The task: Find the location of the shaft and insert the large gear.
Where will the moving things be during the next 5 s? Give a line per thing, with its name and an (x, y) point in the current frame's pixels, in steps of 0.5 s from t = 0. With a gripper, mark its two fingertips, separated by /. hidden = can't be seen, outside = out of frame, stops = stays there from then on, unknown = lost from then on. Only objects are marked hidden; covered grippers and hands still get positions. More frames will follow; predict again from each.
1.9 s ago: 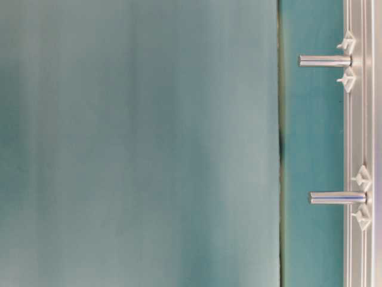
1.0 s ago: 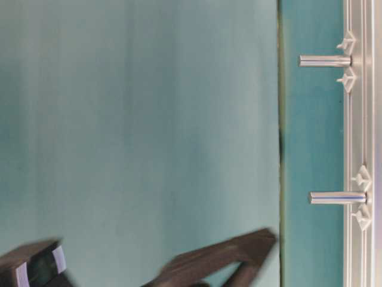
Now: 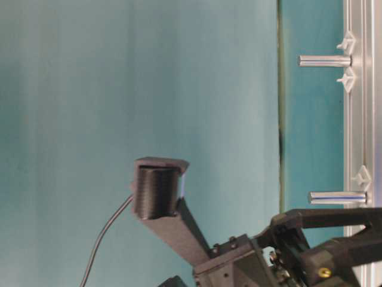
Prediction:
large blue gear: hidden hidden hidden hidden hidden hidden (355, 137) (274, 78) (298, 60) stops
robot's left gripper: (381, 187)/outside outside outside outside outside outside (311, 110)/(347, 111) (225, 56)/(244, 43) (255, 49)/(278, 35) (254, 40)/(277, 25) (253, 49)/(277, 36)

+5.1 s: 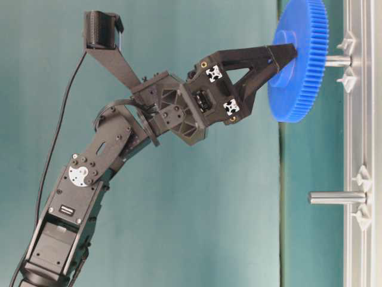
large blue gear: (298, 59) (299, 59) (301, 59) (301, 60) (302, 60) (305, 60) (318, 59) (332, 60) (340, 60) stops
robot's left gripper: (253, 50)/(277, 39) (256, 56)/(279, 45) (265, 46)/(291, 35) (260, 60)/(284, 49) (261, 60)/(285, 50) (256, 57)/(284, 44) (246, 49)/(273, 30) (255, 50)/(280, 27) (218, 69)/(230, 43) (175, 92)/(176, 72) (153, 121)/(146, 108)

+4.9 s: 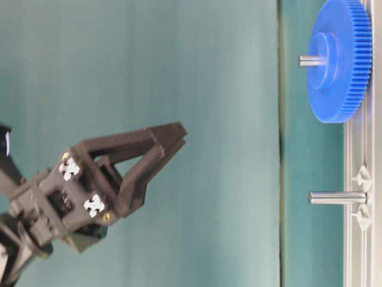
robot's left gripper: (160, 118)/(154, 103) (153, 145)/(146, 137) (150, 152)/(141, 147) (146, 150)/(136, 144) stops

